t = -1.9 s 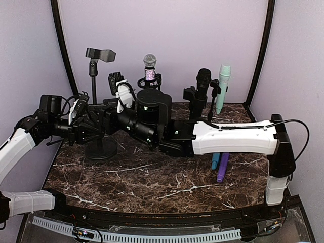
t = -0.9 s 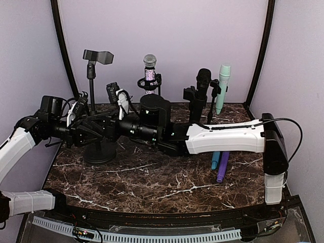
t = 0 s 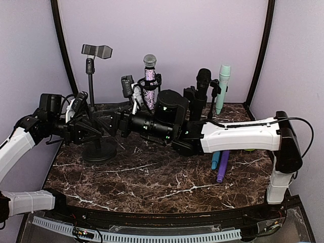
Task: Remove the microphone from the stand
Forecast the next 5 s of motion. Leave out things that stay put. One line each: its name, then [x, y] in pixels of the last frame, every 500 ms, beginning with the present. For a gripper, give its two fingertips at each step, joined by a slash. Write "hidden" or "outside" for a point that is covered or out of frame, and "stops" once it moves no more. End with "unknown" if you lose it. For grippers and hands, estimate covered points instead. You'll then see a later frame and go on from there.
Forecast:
black mic stand with narrow clip: [95, 109] [97, 109] [95, 110] [93, 111] [93, 110] [99, 114] [101, 126] [104, 134] [106, 136] [106, 136] [108, 139]
robot's left gripper: [103, 133]/[101, 135] [104, 132]/[103, 134] [104, 132]/[103, 135] [99, 135]/[97, 138] [101, 134]/[99, 137] [103, 131]/[99, 147] [89, 127]/[92, 140] [79, 105]/[84, 118] [91, 88]/[97, 98] [97, 87]/[104, 95] [99, 90]/[105, 99]
robot's right gripper: [93, 116]/[105, 110] [87, 114]/[96, 110] [89, 115]/[93, 113] [82, 120]/[86, 116] [83, 123]/[88, 119] [92, 118]/[96, 115] [102, 141]/[105, 138] [103, 147]/[119, 135] [111, 141]/[131, 129] [114, 156]/[133, 142] [116, 156]/[135, 143]

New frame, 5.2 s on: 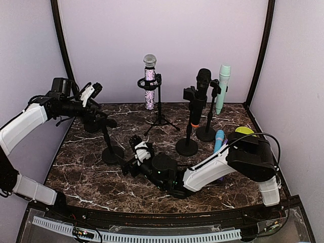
black mic stand with narrow clip: [108, 141] [108, 141] [108, 142] [108, 143] [108, 142] [105, 138] [91, 131] [84, 130] stops
robot's left gripper: [101, 107]/[107, 116] [99, 102]/[107, 114] [100, 117]/[104, 132] [104, 118]/[107, 132] [105, 125]/[108, 134] [108, 126]/[110, 129] [95, 117]/[97, 121] [79, 112]/[88, 123] [74, 110]/[85, 120] [70, 92]/[80, 100] [78, 103]/[84, 110]
robot's right gripper: [116, 156]/[135, 143] [116, 156]/[135, 143] [123, 152]/[142, 139] [124, 151]/[143, 140] [124, 151]/[142, 141] [125, 152]/[142, 142] [125, 152]/[142, 142] [126, 153]/[144, 143] [135, 138]/[157, 129] [180, 103]/[205, 102] [195, 97]/[217, 94]

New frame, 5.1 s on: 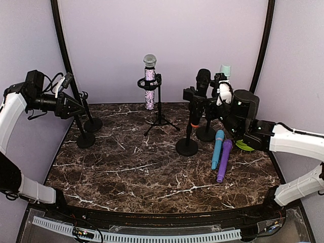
black mic stand with ring clamp: [189, 124] [189, 124] [186, 126] [159, 131] [126, 141] [118, 153] [118, 158] stops
black microphone with orange end: [200, 97] [200, 96] [195, 97] [165, 100] [128, 108] [118, 123] [120, 133] [120, 134] [123, 134] [145, 133] [189, 146]
robot's left gripper: [78, 103]/[84, 110] [79, 106]/[84, 113] [79, 106]/[84, 113] [79, 107]/[84, 115] [83, 115]/[86, 126] [90, 118]/[88, 135] [102, 121]/[96, 140] [110, 128]/[104, 144] [110, 133]/[108, 137] [110, 131]/[108, 136] [110, 126]/[106, 144]
robot's right gripper: [194, 97]/[216, 94] [191, 96]/[209, 91] [192, 95]/[202, 92] [160, 92]/[171, 87] [111, 116]/[122, 108] [101, 121]/[119, 107] [103, 111]/[123, 97] [107, 128]/[122, 114] [111, 128]/[120, 119] [139, 93]/[150, 86] [188, 127]/[198, 127]

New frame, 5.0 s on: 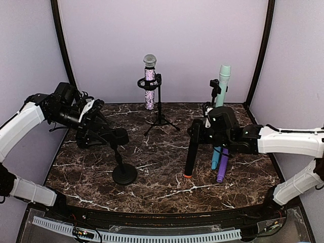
black mic stand with ring clamp: [119, 157] [119, 157] [119, 156] [119, 156] [119, 156] [117, 155] [113, 151] [108, 148] stops
black microphone with orange end: [193, 147] [194, 159] [183, 165] [170, 166] [187, 166] [207, 167] stops
robot's left gripper: [110, 125]/[106, 143] [106, 118]/[105, 136] [105, 115]/[106, 132] [105, 115]/[106, 131] [104, 115]/[106, 131] [101, 114]/[105, 130] [94, 111]/[99, 125] [92, 111]/[96, 125] [88, 108]/[94, 122] [87, 110]/[92, 125] [88, 113]/[93, 128]
robot's right gripper: [189, 130]/[199, 130] [195, 143]/[205, 146] [191, 141]/[206, 145] [139, 153]/[150, 151] [154, 157]/[164, 157] [160, 152]/[171, 153] [122, 155]/[137, 151] [102, 159]/[114, 148] [107, 150]/[116, 144] [107, 144]/[111, 141] [107, 143]/[111, 141]

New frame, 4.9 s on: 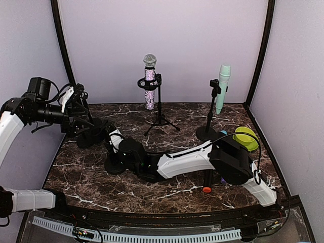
black mic stand with ring clamp: [107, 147] [107, 147] [107, 147] [109, 148] [110, 148] [108, 145] [97, 130] [91, 120] [87, 117] [86, 109] [100, 116]
robot's left gripper: [88, 112]/[93, 127] [87, 116]/[91, 131] [85, 118]/[89, 133] [77, 120]/[82, 134] [78, 126]/[81, 140] [79, 135]/[82, 147] [89, 133]/[88, 143] [95, 137]/[95, 138] [92, 135]/[90, 137] [92, 126]/[91, 128] [102, 130]/[103, 132]
robot's right gripper: [107, 143]/[111, 141] [106, 144]/[111, 141] [106, 144]/[111, 142] [106, 145]/[110, 142] [106, 145]/[111, 142] [108, 141]/[112, 138] [93, 120]/[97, 117] [86, 114]/[90, 111] [82, 109]/[83, 107] [91, 112]/[101, 104] [111, 123]/[125, 115]

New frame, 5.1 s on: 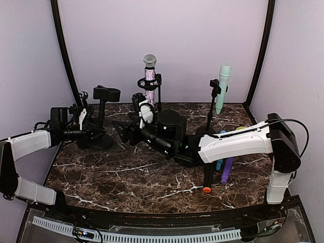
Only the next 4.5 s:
black mic stand with ring clamp: [103, 117] [110, 116] [113, 118] [112, 119] [109, 119] [107, 120] [113, 126] [117, 125] stops
robot's left gripper: [104, 130]/[105, 132] [113, 125]/[114, 127] [114, 128]/[115, 130] [113, 136]/[114, 138] [110, 132]/[110, 134] [110, 135]/[109, 137] [106, 124]/[107, 134] [84, 118]/[88, 128] [83, 115]/[87, 124] [83, 111]/[87, 119]
robot's right gripper: [113, 123]/[128, 115] [124, 128]/[140, 120] [125, 110]/[142, 104] [124, 110]/[136, 104] [106, 124]/[115, 118] [103, 114]/[109, 110] [107, 120]/[110, 119] [113, 119]/[116, 117] [113, 130]/[126, 121] [130, 115]/[148, 106]

